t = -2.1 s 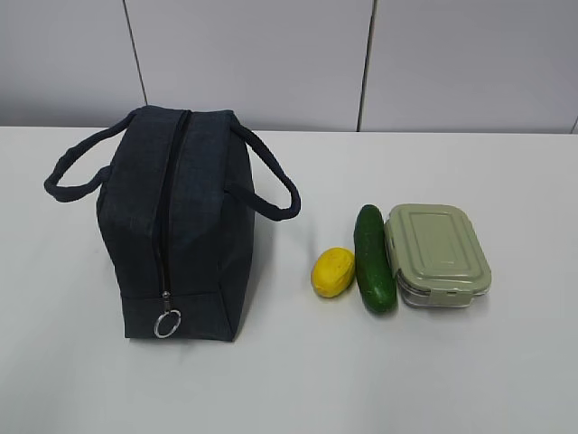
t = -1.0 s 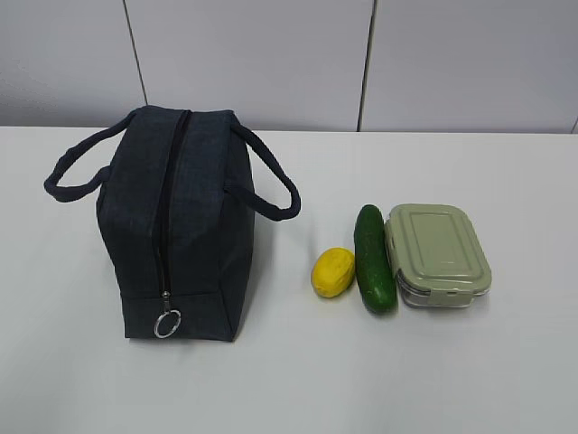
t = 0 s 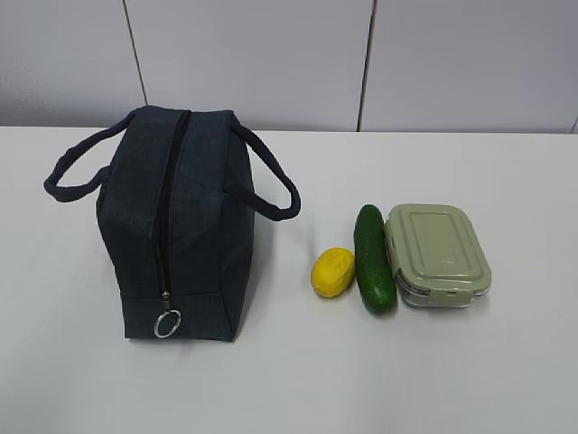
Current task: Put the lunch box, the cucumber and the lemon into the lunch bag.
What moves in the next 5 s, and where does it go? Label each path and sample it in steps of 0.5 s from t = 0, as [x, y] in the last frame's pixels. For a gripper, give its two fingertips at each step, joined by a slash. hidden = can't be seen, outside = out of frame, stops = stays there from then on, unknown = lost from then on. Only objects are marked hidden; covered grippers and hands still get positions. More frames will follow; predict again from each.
robot's right gripper: outside outside outside outside [490, 320]/[503, 318] [450, 245]/[463, 250] [512, 212]/[520, 223] [504, 234]/[511, 243] [491, 239]/[500, 248] [477, 235]/[492, 253] [475, 228]/[491, 247]

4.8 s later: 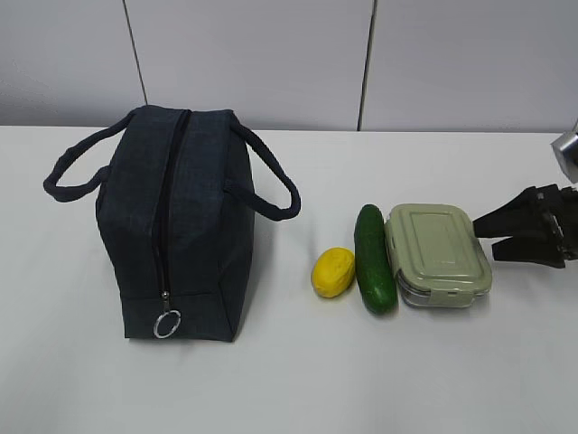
green-lidded lunch box: [438, 254] [438, 254] [436, 254] [432, 256] [427, 259] stops
green cucumber: [374, 259] [374, 259] [373, 260] [368, 261] [362, 263] stops
yellow lemon: [333, 272] [333, 272] [332, 273] [327, 274] [321, 278] stops
robot's left gripper: outside outside outside outside outside outside outside/[4, 230] [45, 212]/[70, 203] [111, 208]/[137, 202] [109, 208]/[131, 205] [104, 219]/[105, 219]
robot's right gripper: [477, 232]/[493, 252] [455, 239]/[471, 258] [446, 248]/[461, 269] [445, 251]/[454, 264] stops

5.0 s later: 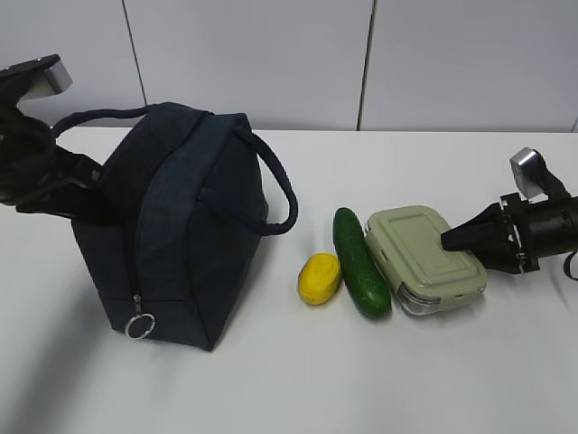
dark blue lunch bag: [173, 224] [133, 205] [126, 201] [126, 200] [142, 194] [164, 198] [176, 203] [175, 203] [162, 200] [169, 200] [198, 209]
green-lidded lunch box: [425, 259] [424, 253] [411, 233] [395, 199] [369, 163] [326, 144] [294, 138] [276, 155] [262, 191] [256, 198] [245, 191]
green cucumber: [359, 263] [362, 263] [357, 263] [362, 265] [374, 267] [380, 266] stops
robot's left gripper: [107, 218]/[107, 218] [63, 180]/[63, 180] [63, 161]/[63, 161] [59, 161]/[59, 162] [78, 153]/[78, 153] [111, 162]/[111, 162] [127, 164]/[127, 164] [134, 163]/[134, 163] [141, 161]/[141, 161] [165, 159]/[165, 159] [180, 162]/[180, 162]
robot's right gripper: [445, 249]/[453, 263] [443, 242]/[452, 256] [436, 227]/[447, 241] [415, 186]/[426, 199] [388, 149]/[399, 163] [354, 124]/[365, 139] [311, 115]/[322, 132] [303, 137]/[314, 154] [284, 173]/[296, 188] [279, 181]/[291, 195] [267, 169]/[279, 183]

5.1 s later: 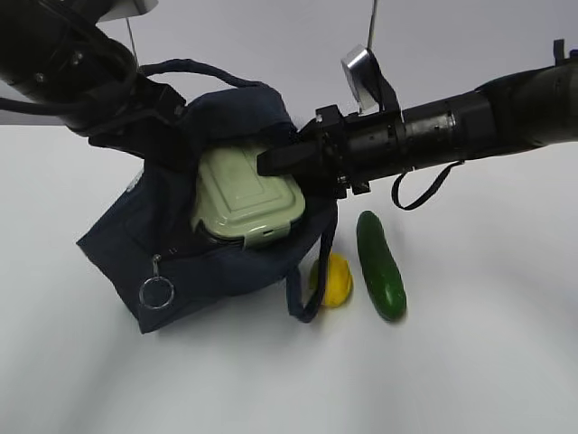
dark blue lunch bag: [206, 212] [185, 211] [177, 220] [176, 228] [177, 229] [179, 228] [179, 229] [179, 229] stops
green-lidded lunch box: [242, 189] [218, 185] [196, 200] [189, 218] [192, 232] [193, 237] [187, 244] [187, 245] [186, 246] stops
yellow lemon: [331, 279] [348, 281] stops
robot's left gripper: [184, 163]/[184, 163] [185, 170]/[185, 170] [191, 176]/[191, 176] [204, 193]/[204, 193] [213, 200]/[213, 200] [214, 199]/[214, 199] [216, 200]/[216, 200] [217, 199]/[217, 199] [215, 205]/[215, 205] [211, 209]/[211, 209] [209, 212]/[209, 212]
robot's right gripper: [258, 166]/[270, 180] [233, 159]/[247, 172] [207, 174]/[222, 186] [203, 193]/[219, 203] [206, 205]/[222, 215] [209, 218]/[227, 226] [206, 228]/[226, 236] [280, 172]/[296, 184] [376, 185]/[400, 191] [371, 207]/[401, 205] [358, 223]/[389, 221]

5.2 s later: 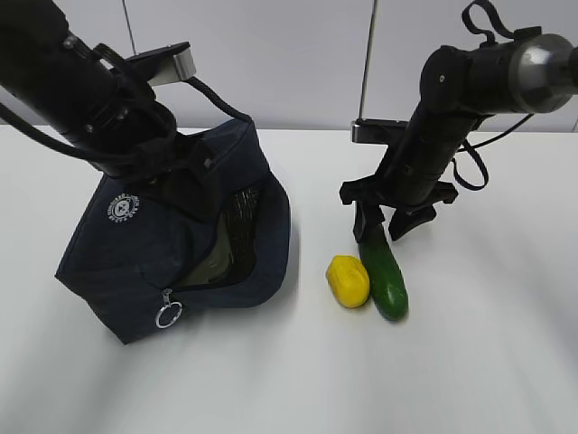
green cucumber: [382, 266] [386, 259] [362, 221] [322, 230] [282, 235] [247, 222] [226, 212] [218, 212] hidden hidden hidden
robot's left gripper: [207, 213]/[207, 213] [205, 213]/[205, 213] [204, 217]/[204, 217] [202, 221]/[202, 222] [207, 220]/[208, 220] [208, 221]/[209, 221] [209, 220]/[209, 220] [209, 220]/[209, 220] [209, 221]/[209, 221] stops
robot's right gripper: [357, 238]/[387, 237] [362, 242]/[381, 241] [338, 201]/[356, 202] [290, 193]/[306, 199] [257, 198]/[271, 207] [219, 187]/[231, 197] [205, 166]/[214, 179] [200, 162]/[213, 184] [203, 165]/[218, 188] [275, 156]/[290, 177] [356, 182]/[381, 188]

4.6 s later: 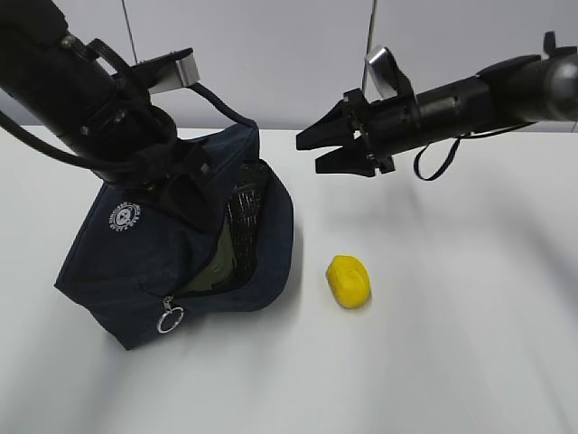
yellow lemon: [348, 281] [348, 281] [348, 281] [348, 281] [348, 281] [348, 281] [348, 281] [346, 274] [323, 248] [289, 227] [247, 223]
robot's right gripper: [298, 146]/[313, 166] [364, 182]/[391, 185] [345, 224]/[374, 217] [347, 277]/[376, 271] [338, 263]/[367, 257] [334, 270]/[363, 265] [333, 269]/[362, 264] [332, 286]/[359, 282] [334, 267]/[354, 263] [266, 215]/[284, 217] [234, 219]/[249, 226]

